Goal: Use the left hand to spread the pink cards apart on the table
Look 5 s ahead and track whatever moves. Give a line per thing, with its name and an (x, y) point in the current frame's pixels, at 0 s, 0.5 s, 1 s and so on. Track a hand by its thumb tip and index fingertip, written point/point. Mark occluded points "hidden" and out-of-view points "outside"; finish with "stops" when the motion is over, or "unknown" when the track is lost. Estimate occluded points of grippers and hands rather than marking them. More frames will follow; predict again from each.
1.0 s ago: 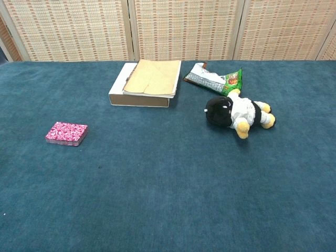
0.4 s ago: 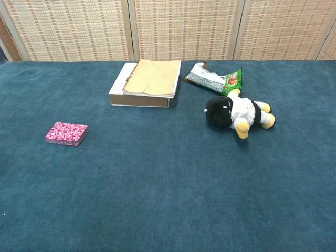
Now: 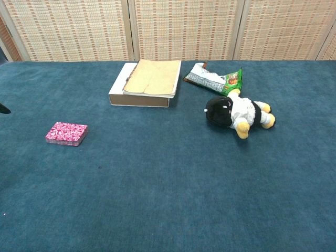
stack of pink patterned cards: (67, 132) (67, 132) (67, 132) (67, 132) (67, 132) (67, 132) (67, 132) (65, 132) (62, 130) (27, 130) (8, 139)
left robot hand: (0, 147)/(10, 112) (23, 145)/(49, 114) (46, 142)/(59, 121) (55, 143)/(66, 119) (67, 144)/(75, 120) (65, 144)/(73, 121) (61, 144)/(68, 123) (59, 143)/(66, 123) (54, 140)/(63, 120) (19, 140)/(30, 120) (0, 150)/(10, 130)

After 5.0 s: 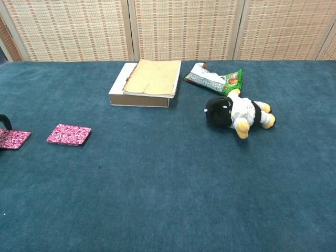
stack of pink patterned cards: (69, 134) (69, 134) (69, 134) (69, 134) (69, 134) (69, 135) (68, 135) (48, 135) (1, 152) (0, 160) (0, 160)
left robot hand: (0, 150)/(10, 130) (2, 150)/(18, 119) (34, 145)/(51, 116) (63, 148)/(77, 121) (66, 147)/(78, 127) (67, 146)/(77, 127) (66, 145)/(76, 127) (45, 147)/(56, 127) (0, 163)/(7, 141) (0, 171)/(0, 148) (0, 166)/(1, 137)

